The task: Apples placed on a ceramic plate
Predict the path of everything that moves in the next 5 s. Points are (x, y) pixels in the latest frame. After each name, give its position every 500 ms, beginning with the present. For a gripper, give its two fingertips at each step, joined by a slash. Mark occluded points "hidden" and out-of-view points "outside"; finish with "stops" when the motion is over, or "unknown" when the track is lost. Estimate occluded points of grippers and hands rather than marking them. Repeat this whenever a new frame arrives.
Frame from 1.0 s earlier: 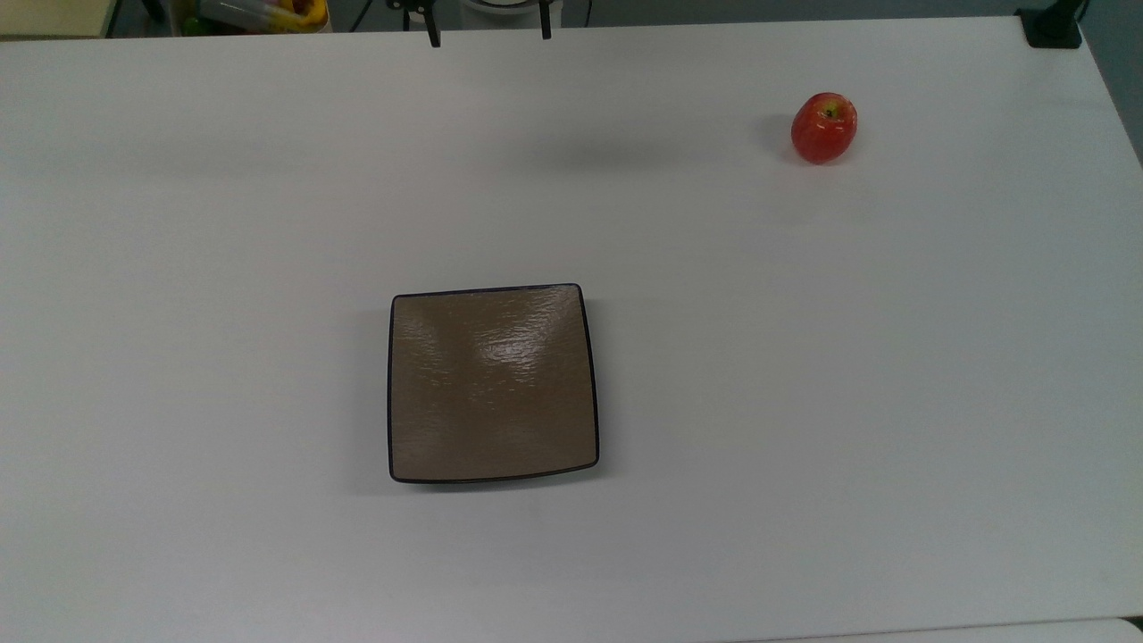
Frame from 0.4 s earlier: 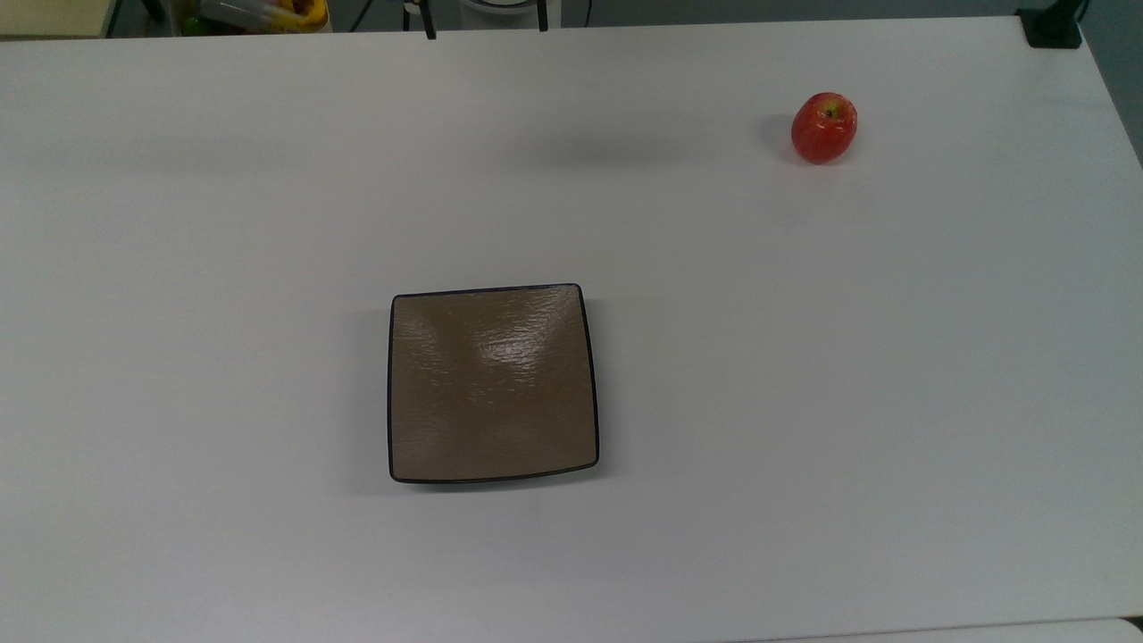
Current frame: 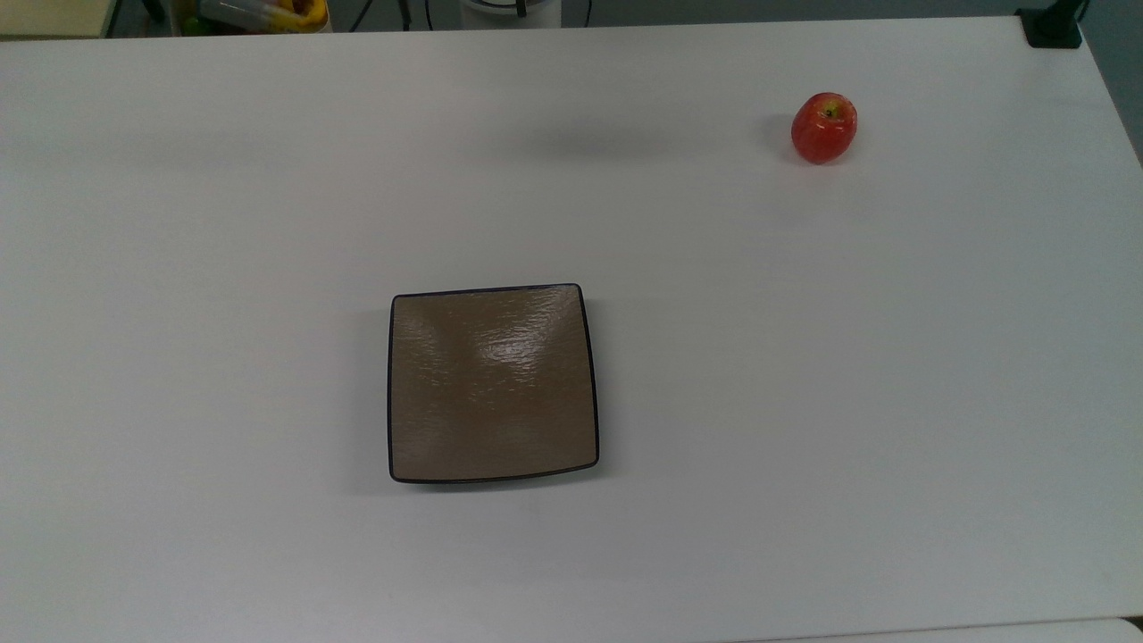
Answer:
red apple: (823, 129) (823, 129) (823, 129) (823, 129) (823, 129) (823, 129) (823, 129) (823, 129) (826, 130) (842, 122) (819, 64)
gripper: (415, 19)/(515, 12) outside outside outside (773, 28)/outside (786, 89)/(847, 58) (793, 126)/(849, 95) (788, 144)/(840, 116) (798, 147)/(832, 127) (811, 139)/(847, 119) (774, 68)/(827, 54)

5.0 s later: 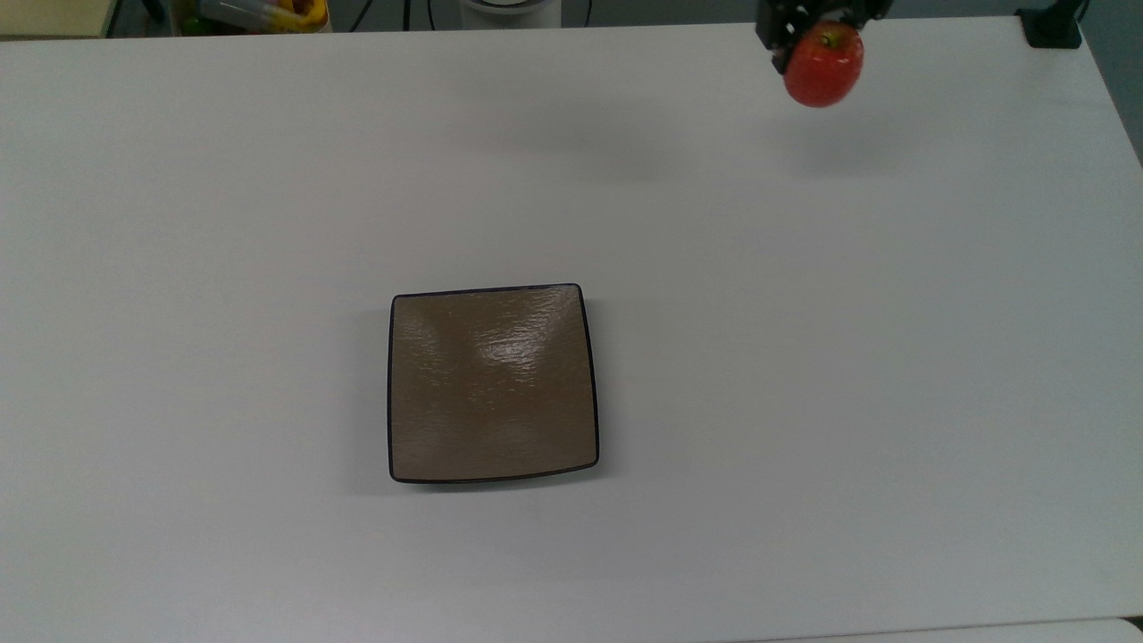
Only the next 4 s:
red apple: (823, 64) (706, 92) (573, 220) (520, 326) (508, 382) (503, 393) stops
gripper: (778, 71)/(830, 56) (669, 76)/(734, 69) (540, 206)/(605, 197) (481, 328)/(541, 316) (477, 384)/(533, 373) (461, 385)/(542, 370) (439, 267)/(533, 266) outside/(513, 5) outside

